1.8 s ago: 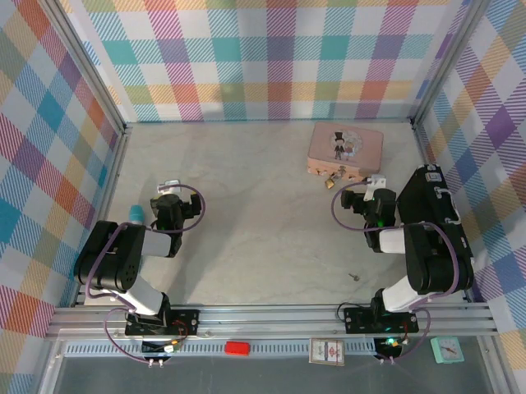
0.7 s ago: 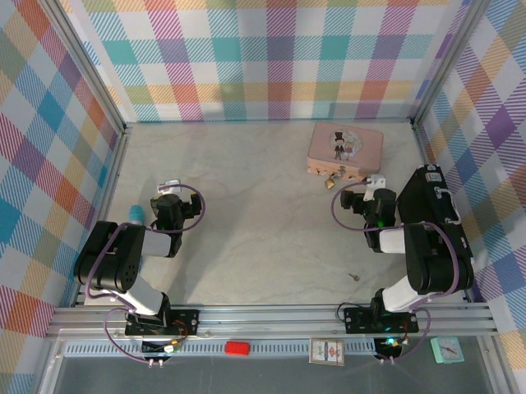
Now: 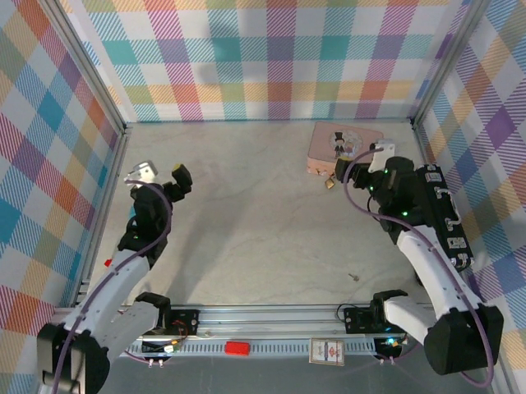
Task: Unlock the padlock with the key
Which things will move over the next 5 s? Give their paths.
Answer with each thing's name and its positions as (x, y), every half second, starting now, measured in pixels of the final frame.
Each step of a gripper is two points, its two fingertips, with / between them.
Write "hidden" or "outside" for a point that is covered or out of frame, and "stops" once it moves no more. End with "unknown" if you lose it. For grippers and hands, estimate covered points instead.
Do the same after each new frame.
small metal key: (354, 277) (354, 277) (354, 277) hidden hidden hidden hidden hidden hidden (300, 210) (289, 207)
robot's left gripper: (148, 179)/(177, 167) (162, 203)/(188, 188) (194, 219)/(222, 214) (195, 216)/(222, 213) (196, 216)/(223, 213) (195, 215)/(222, 212) (195, 215)/(221, 212) (195, 216)/(222, 213) (225, 221)/(247, 222) (264, 214)/(277, 219) (271, 212)/(281, 214)
robot's right gripper: (343, 159)/(372, 159) (346, 183)/(372, 193) (327, 239)/(352, 247) (350, 272)/(362, 280) (353, 272)/(360, 278) (353, 275)/(358, 280) (354, 275)/(358, 280) (354, 274)/(355, 274) (332, 241)/(332, 242) (300, 210)/(300, 211) (290, 207)/(290, 207)

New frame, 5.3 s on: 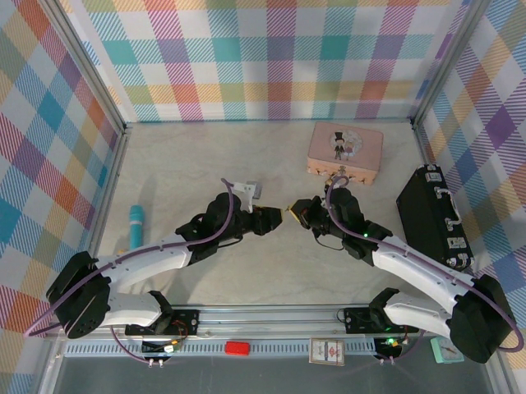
small metal key: (288, 209) (287, 210) (286, 211) (285, 211) (278, 207) (255, 186) (248, 204) (247, 212) (249, 211) (251, 209) (253, 206)
robot's left gripper: (274, 210)/(283, 212) (278, 213)/(286, 214) (280, 213)/(287, 214) (281, 213)/(285, 214) (281, 212)/(281, 212) (252, 183)/(252, 183) (244, 205)/(244, 205) (244, 211)/(244, 211) (245, 209)/(245, 208) (244, 207)/(244, 207) (231, 208)/(245, 201)
robot's right gripper: (290, 208)/(290, 208) (288, 211)/(288, 211) (287, 211)/(287, 211) (287, 212)/(287, 212) (287, 211)/(287, 212) (283, 211)/(297, 205) (259, 218)/(268, 201) (245, 218)/(250, 206) (247, 212)/(251, 205) (249, 208)/(251, 206) (254, 208)/(254, 208)

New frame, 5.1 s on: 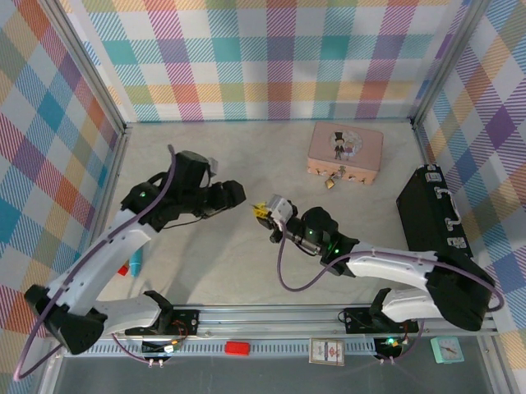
small metal key: (253, 206) (268, 215) (273, 224) (272, 230) (272, 229) (272, 228) (272, 220) (272, 211) (272, 202) (275, 200) (277, 196)
robot's left gripper: (225, 204)/(242, 196) (234, 203)/(250, 211) (259, 202)/(266, 218) (270, 216)/(272, 227) (273, 225)/(273, 228) (270, 215)/(271, 224) (271, 219)/(271, 223) (272, 218)/(272, 218) (270, 195)/(270, 195) (272, 193)/(272, 193) (276, 190)/(276, 190)
robot's right gripper: (255, 208)/(256, 208) (267, 230)/(267, 230) (275, 232)/(275, 231) (274, 234)/(274, 233) (274, 232)/(274, 232) (274, 232)/(274, 231) (274, 230)/(274, 230) (274, 229)/(274, 228) (276, 228)/(282, 218) (283, 202)/(286, 196) (280, 196)/(281, 192)

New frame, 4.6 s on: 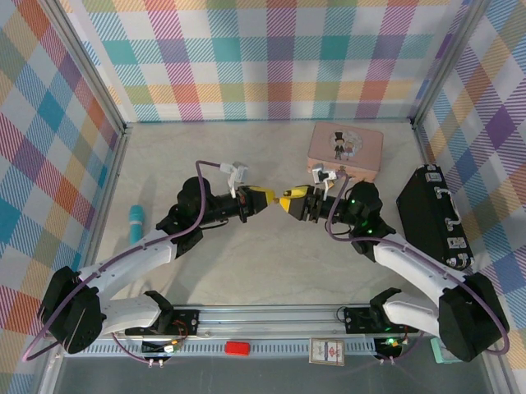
small metal key: (275, 199) (278, 195) (279, 195) (279, 195) (280, 196) (286, 197) (312, 202) (339, 207) (356, 217) (352, 220) (347, 223)
robot's left gripper: (274, 194)/(274, 194) (277, 190)/(277, 190) (278, 189)/(278, 189) (279, 190)/(279, 190) (280, 189)/(280, 189) (281, 190)/(282, 191) (250, 175)/(265, 180) (283, 180)/(299, 181) (318, 180)/(330, 189) (321, 179)/(332, 184) (324, 177)/(333, 180)
robot's right gripper: (281, 200)/(284, 194) (280, 196)/(281, 192) (281, 195)/(281, 192) (280, 197)/(281, 195) (280, 196)/(281, 195) (283, 197)/(283, 197) (299, 201)/(299, 201) (340, 208)/(341, 208) (357, 219)/(358, 219) (353, 223)/(354, 223) (347, 226)/(347, 225)

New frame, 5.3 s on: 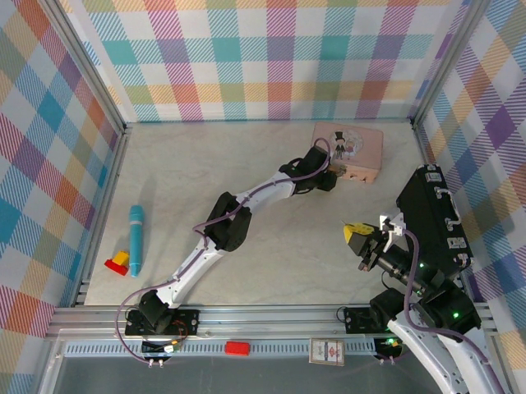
small metal key: (344, 224) (341, 222) (332, 215) (318, 214) (308, 215) (310, 216) (311, 216) (310, 216) (308, 216) (304, 220) (296, 225)
pink illustrated case: (346, 152) (342, 154) (319, 162) (269, 170) (249, 173) stops
robot's left gripper: (327, 179)/(333, 181) (320, 185)/(324, 187) (299, 195)/(302, 195) (254, 208)/(257, 208) (257, 214)/(259, 213) (255, 217)/(263, 215) (248, 212)/(265, 212) (247, 210)/(261, 213) (251, 208)/(262, 210) (258, 206)/(264, 207) (260, 206)/(261, 206)
robot's right gripper: (345, 226)/(346, 226) (343, 224)/(343, 224) (334, 218)/(335, 218) (317, 217)/(318, 217) (310, 218)/(311, 218) (312, 217)/(312, 217) (312, 217)/(313, 217) (312, 218)/(313, 217) (310, 219)/(310, 219) (307, 222)/(308, 222) (298, 230)/(298, 230)

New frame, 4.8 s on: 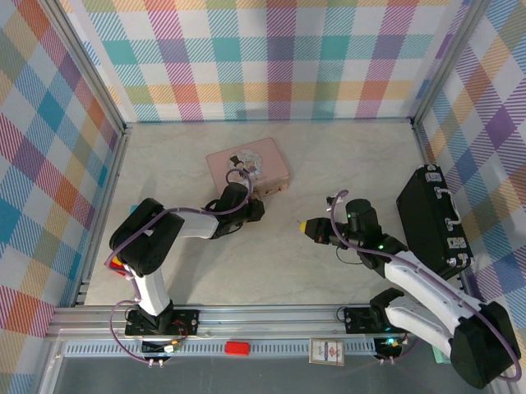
small metal key: (300, 223) (290, 227) (279, 222) (279, 216) (278, 215) (277, 214) (276, 213) stops
robot's right gripper: (302, 226)/(302, 226) (292, 231)/(292, 231) (278, 225)/(278, 225) (280, 219)/(280, 219) (278, 218)/(278, 218) (277, 215)/(277, 215) stops

